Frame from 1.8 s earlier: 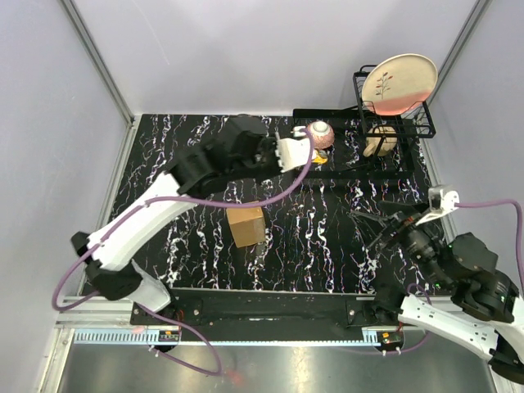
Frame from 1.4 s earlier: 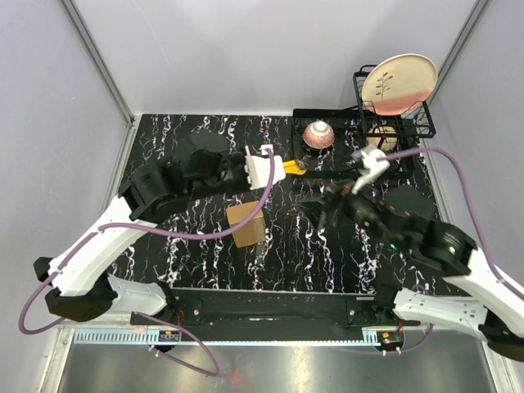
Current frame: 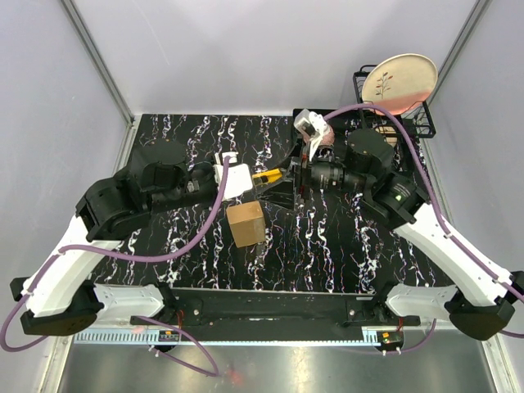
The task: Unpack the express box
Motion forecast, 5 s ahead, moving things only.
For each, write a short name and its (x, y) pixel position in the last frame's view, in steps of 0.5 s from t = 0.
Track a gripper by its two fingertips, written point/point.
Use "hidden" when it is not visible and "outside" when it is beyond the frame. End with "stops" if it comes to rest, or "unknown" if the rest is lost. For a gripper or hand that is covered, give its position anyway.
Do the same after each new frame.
yellow utility knife: (263, 178) (262, 175) (262, 174) (283, 189) (309, 191) (315, 195) (319, 198) (320, 199) (321, 200) (323, 201) (324, 196)
left gripper: (255, 183)/(253, 175) (255, 181)/(253, 174) (255, 180)/(253, 173) (246, 213)/(229, 146) (259, 219)/(247, 168) (263, 215)/(251, 177) (262, 215)/(252, 181) (260, 215)/(250, 186) (259, 217)/(250, 191) (258, 218)/(249, 197) (256, 216)/(250, 193)
right gripper: (264, 178)/(255, 196) (257, 173)/(254, 185) (255, 175)/(254, 183) (276, 189)/(275, 194) (303, 190)/(303, 195) (309, 193)/(309, 198) (313, 196)/(313, 201) (315, 197)/(315, 202) (316, 199)/(316, 204) (318, 200)/(318, 205) (319, 195)/(319, 200)

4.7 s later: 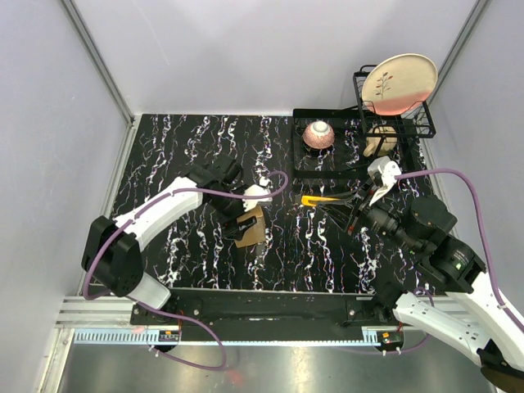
brown cardboard box: (246, 224) (257, 207) (267, 190) (271, 192) (271, 202) stops
yellow utility knife: (323, 201) (326, 192) (329, 184) (308, 170) (287, 180) (283, 181) stops
left gripper: (256, 221)/(247, 201) (256, 212)/(253, 185) (256, 202)/(258, 169) (257, 203)/(261, 170) (255, 212)/(262, 180) stops
right gripper: (318, 200)/(318, 205) (321, 190)/(320, 196) (324, 180)/(322, 187) (304, 166)/(301, 172) (285, 177)/(282, 183) stops

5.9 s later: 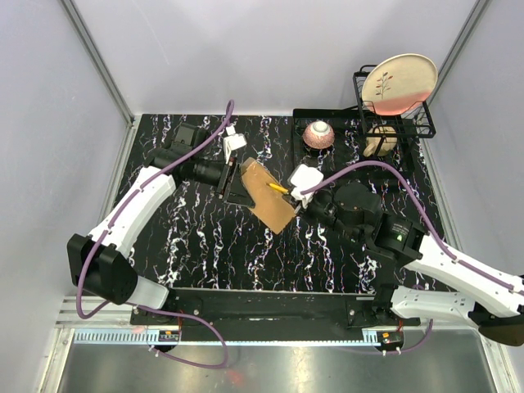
brown cardboard box: (268, 196) (267, 193) (270, 201) (273, 207) (273, 207) (273, 206) (272, 207) (272, 208) (272, 208) (272, 206) (271, 200)
yellow utility knife: (287, 192) (294, 196) (292, 192) (291, 189) (292, 190) (294, 191) (294, 191) (293, 191) (293, 193) (294, 196) (298, 202)
left gripper: (255, 205)/(259, 173) (253, 203)/(258, 171) (255, 211)/(262, 179) (256, 218)/(265, 186) (256, 217)/(265, 185) (256, 217)/(265, 185) (256, 217)/(265, 185) (256, 218)/(265, 186) (257, 218)/(266, 186) (257, 215)/(265, 184) (257, 211)/(265, 179)
right gripper: (286, 189)/(282, 195) (294, 193)/(290, 198) (291, 189)/(287, 195) (288, 186)/(285, 192) (290, 187)/(287, 192) (292, 187)/(289, 193) (292, 188)/(289, 194) (292, 188)/(288, 194) (292, 190)/(288, 196) (293, 193)/(289, 198) (296, 199)/(293, 205)

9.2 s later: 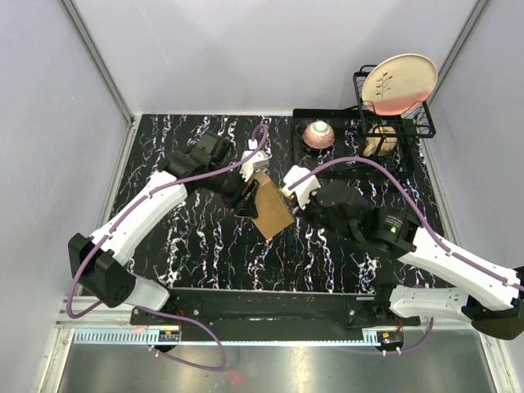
yellow utility knife: (292, 198) (294, 200) (297, 202) (301, 204) (304, 205) stops
right gripper: (290, 194)/(287, 200) (293, 196)/(290, 202) (296, 199)/(293, 205) (300, 201)/(297, 207) (303, 202)/(300, 208) stops

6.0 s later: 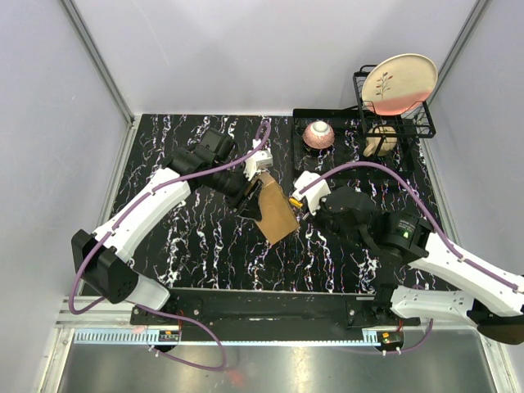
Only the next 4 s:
yellow utility knife: (304, 207) (300, 210) (296, 208) (295, 204) (294, 207) (294, 208) (294, 208) (292, 201) (291, 193)
left gripper: (261, 220)/(273, 192) (260, 223)/(275, 197) (259, 223)/(274, 198) (261, 224)/(277, 199) (260, 226)/(277, 202) (259, 227)/(276, 202) (257, 226)/(275, 201) (254, 218)/(270, 191) (256, 210)/(270, 181)
right gripper: (302, 203)/(299, 209) (299, 205)/(296, 211) (293, 203)/(290, 209) (293, 199)/(290, 204) (292, 202)/(288, 208) (291, 202)/(288, 208) (290, 200)/(286, 206) (286, 194)/(282, 200) (284, 187)/(281, 194)

